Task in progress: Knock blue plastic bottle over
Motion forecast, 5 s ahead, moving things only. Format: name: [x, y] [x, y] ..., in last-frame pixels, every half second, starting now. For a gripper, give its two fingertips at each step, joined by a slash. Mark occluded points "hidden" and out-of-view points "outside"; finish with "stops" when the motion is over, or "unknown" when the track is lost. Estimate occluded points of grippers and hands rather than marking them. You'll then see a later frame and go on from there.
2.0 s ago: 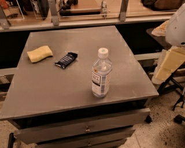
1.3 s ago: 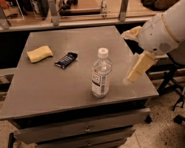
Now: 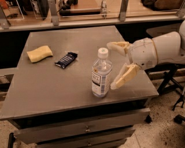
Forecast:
clear plastic water bottle: [102, 76] [102, 76] [102, 76] [102, 76] [102, 76] [101, 76] [99, 77] [99, 78] [102, 67] [105, 51] [108, 34]
robot gripper: [112, 87]/[108, 45] [113, 88]/[108, 47] [112, 92]/[106, 50] [109, 98]/[101, 56] [105, 101]/[96, 59] [100, 98]/[93, 61] [92, 88]/[93, 66] [92, 89]/[93, 67] [95, 78]/[95, 56] [99, 61]/[99, 41] [102, 44]/[100, 26]

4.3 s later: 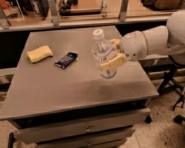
clear plastic water bottle: [105, 56] [107, 40] [105, 32] [107, 40] [110, 49] [112, 58] [108, 64] [105, 66] [104, 68] [106, 76] [108, 85]
robot gripper: [98, 67]/[98, 46] [101, 50]/[100, 31] [100, 42]/[98, 25] [103, 49]/[102, 33] [108, 59]/[107, 44] [110, 69]/[110, 53] [107, 76]/[107, 59] [104, 78]/[104, 57] [106, 83]/[106, 51] [113, 82]/[108, 48] [121, 82]/[110, 46]

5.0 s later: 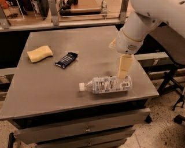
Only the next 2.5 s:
clear plastic water bottle: [108, 85] [107, 85] [107, 86] [104, 83] stops
robot gripper: [121, 82]/[110, 46] [120, 82]/[110, 47] [119, 83]/[110, 48] [115, 80]/[108, 46] [116, 78]/[108, 43] [118, 76]/[110, 42]

